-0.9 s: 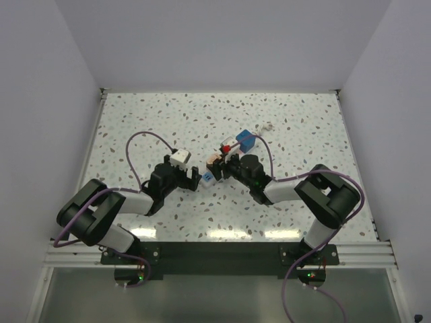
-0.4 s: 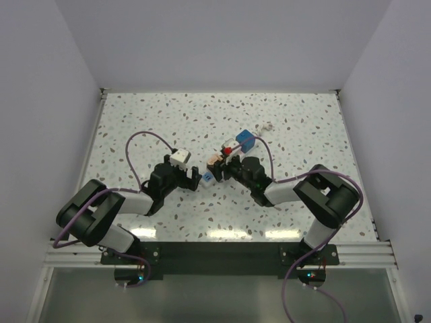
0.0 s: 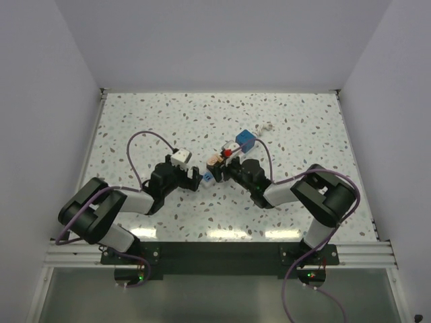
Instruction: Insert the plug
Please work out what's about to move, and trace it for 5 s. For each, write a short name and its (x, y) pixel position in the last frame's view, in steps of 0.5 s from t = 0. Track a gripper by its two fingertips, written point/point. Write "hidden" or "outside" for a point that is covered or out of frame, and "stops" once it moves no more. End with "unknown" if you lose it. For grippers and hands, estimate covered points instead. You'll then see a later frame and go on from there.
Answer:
white power strip: (226, 163) (226, 163) (226, 163) (226, 163) (226, 163) (224, 163) (222, 165) (221, 166) (217, 167) (213, 170) (218, 171)
peach cube plug: (215, 163) (216, 164) (216, 164) (216, 165) (215, 164) (213, 164) (209, 166) (208, 166) (204, 168) (199, 171) (207, 175)
blue cube plug: (245, 141) (245, 141) (245, 141) (245, 141) (245, 142) (244, 143) (243, 145) (242, 146) (239, 147) (234, 150) (238, 149)
robot's left gripper: (184, 167)/(202, 175) (185, 166)/(202, 174) (185, 164)/(202, 172) (190, 165)/(205, 173) (189, 165)/(204, 172) (187, 164)/(202, 171) (186, 165)/(200, 171) (183, 166)/(198, 172) (170, 162)/(190, 166) (157, 159)/(179, 159) (151, 162)/(174, 161)
robot's right gripper: (208, 166)/(218, 157) (209, 167)/(219, 158) (208, 167)/(219, 159) (209, 169)/(220, 161) (207, 168)/(219, 161) (205, 169)/(217, 162) (202, 169)/(214, 163) (200, 172)/(212, 166) (197, 174)/(209, 168) (191, 174)/(203, 167) (205, 181)/(223, 168)

